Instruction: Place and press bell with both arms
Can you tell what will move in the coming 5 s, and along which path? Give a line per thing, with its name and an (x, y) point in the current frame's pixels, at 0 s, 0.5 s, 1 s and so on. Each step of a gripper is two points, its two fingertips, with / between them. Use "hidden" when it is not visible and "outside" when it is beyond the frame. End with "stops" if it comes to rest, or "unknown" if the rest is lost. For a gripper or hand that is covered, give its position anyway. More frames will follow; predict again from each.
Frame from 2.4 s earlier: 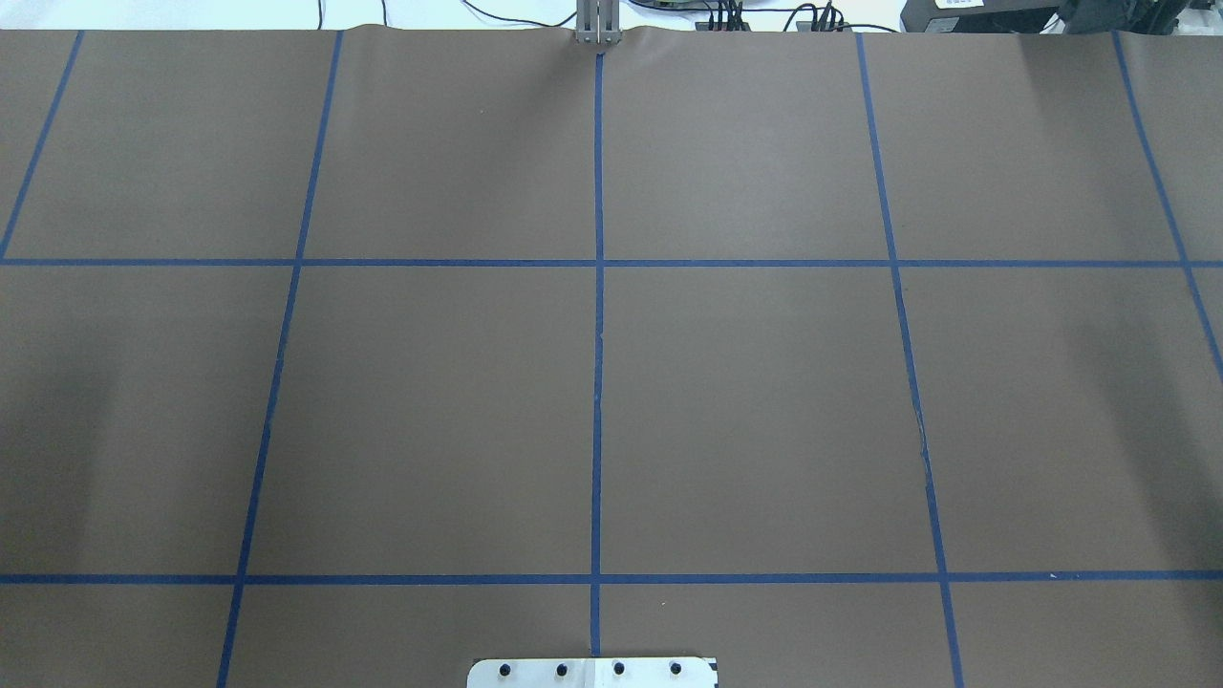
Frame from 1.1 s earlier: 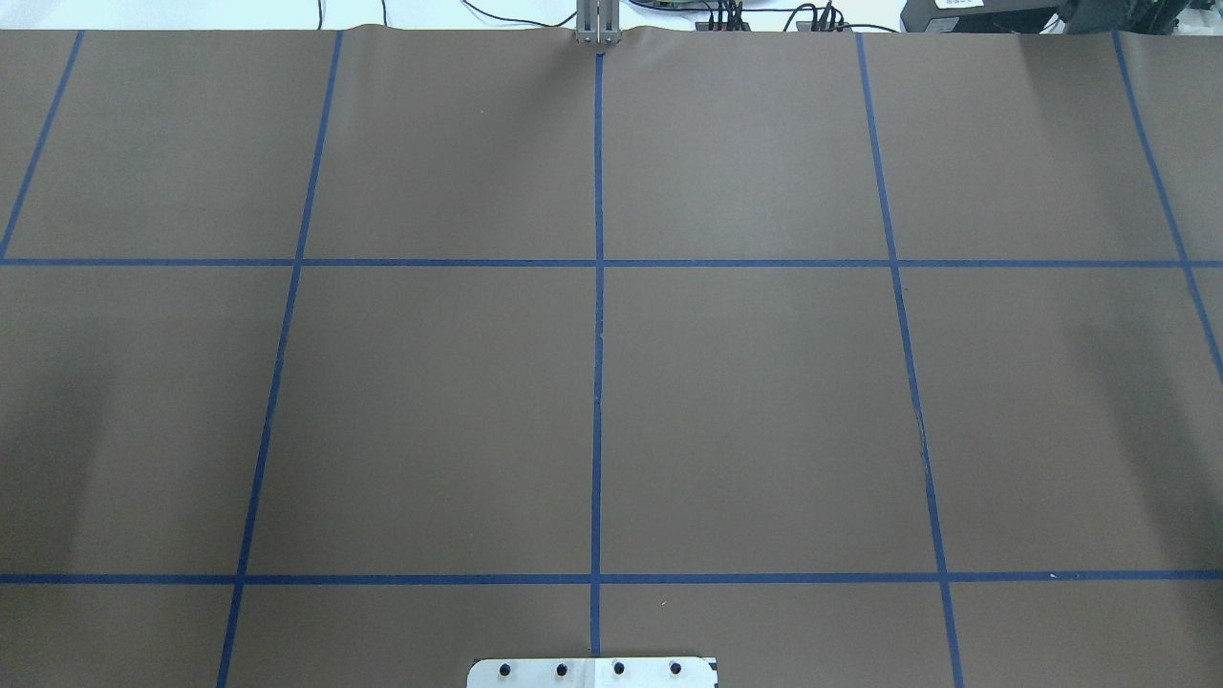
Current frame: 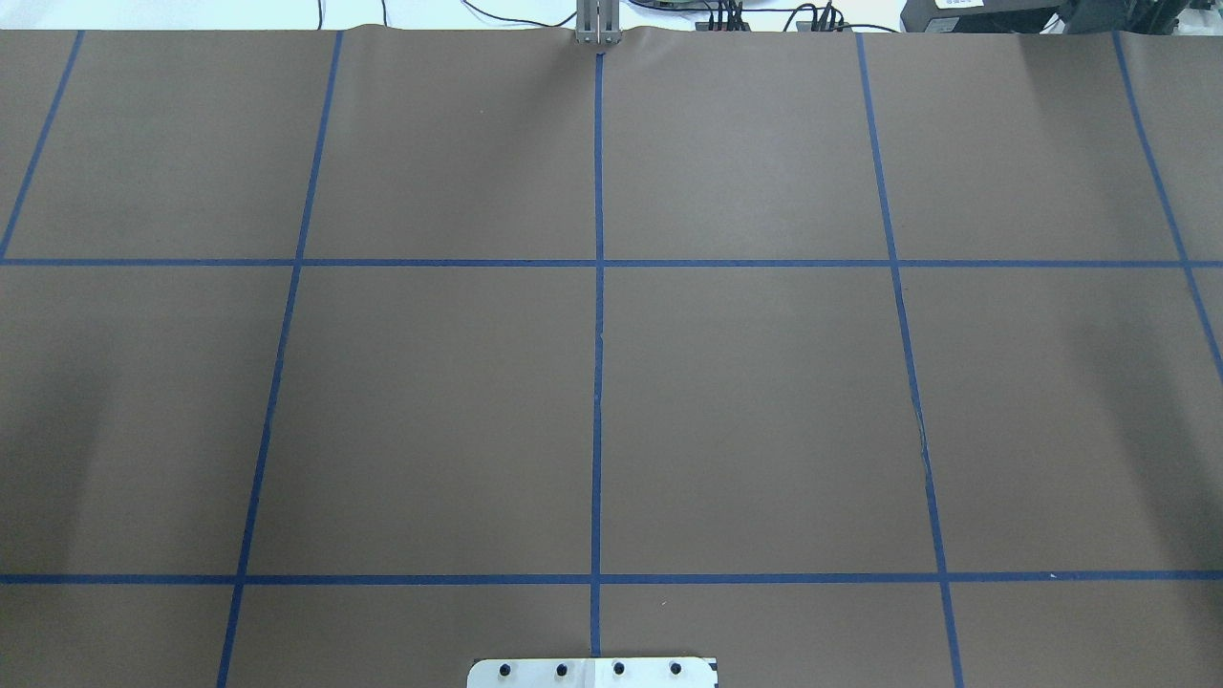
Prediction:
light blue bell: hidden hidden hidden hidden hidden hidden (106, 411) (251, 312) (435, 275) (549, 278) (587, 297)
robot's left gripper: outside outside outside outside outside outside/(26, 522) (100, 410)/(147, 419) (240, 320)/(292, 323) (422, 281)/(474, 279) (535, 289)/(584, 283) (570, 312)/(618, 305)

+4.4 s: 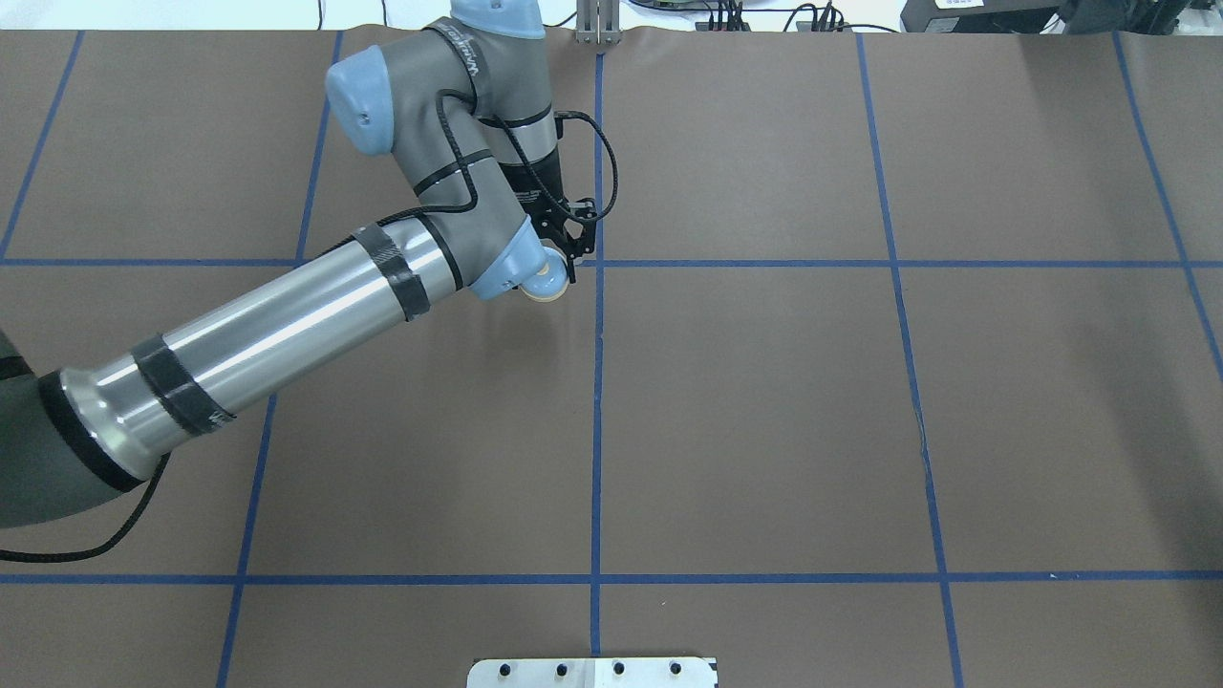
light blue bell: (543, 275) (584, 295) (588, 300) (589, 300) (589, 300) (589, 300) (589, 300) hidden hidden hidden (589, 300)
robot's left gripper: (522, 285)/(572, 280) (569, 310)/(617, 303) (565, 312)/(629, 303) (550, 252)/(620, 240) (463, 181)/(537, 173) (309, 137)/(385, 137) (92, 151)/(163, 172) outside outside outside outside
robot's right gripper: outside outside outside outside (1203, 224)/outside (980, 186)/(1043, 170) (771, 191)/(843, 181) (614, 181)/(690, 178) (535, 214)/(603, 211) (563, 269)/(576, 268) (582, 277)/(582, 277)

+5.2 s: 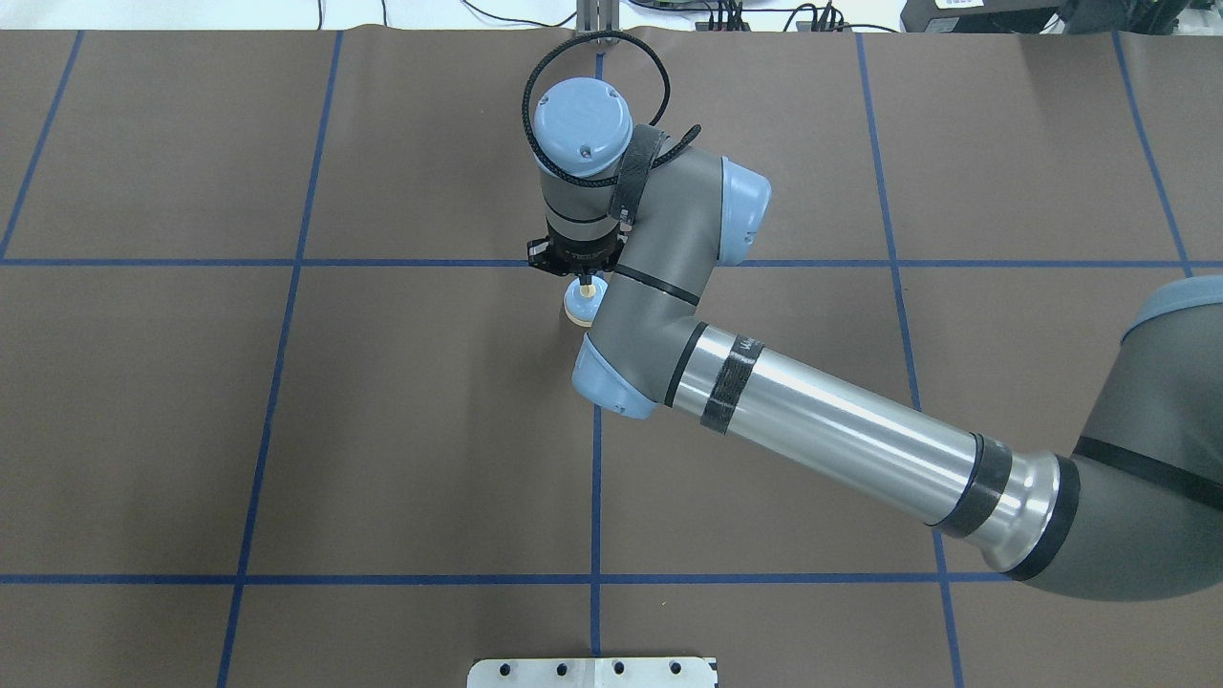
robot's right gripper: (586, 279)/(586, 279) (586, 290)/(586, 290) (585, 296)/(585, 296) (580, 271)/(581, 271) (611, 211)/(654, 210) (791, 139)/(864, 130) (1040, 82)/(1110, 65) outside outside outside outside

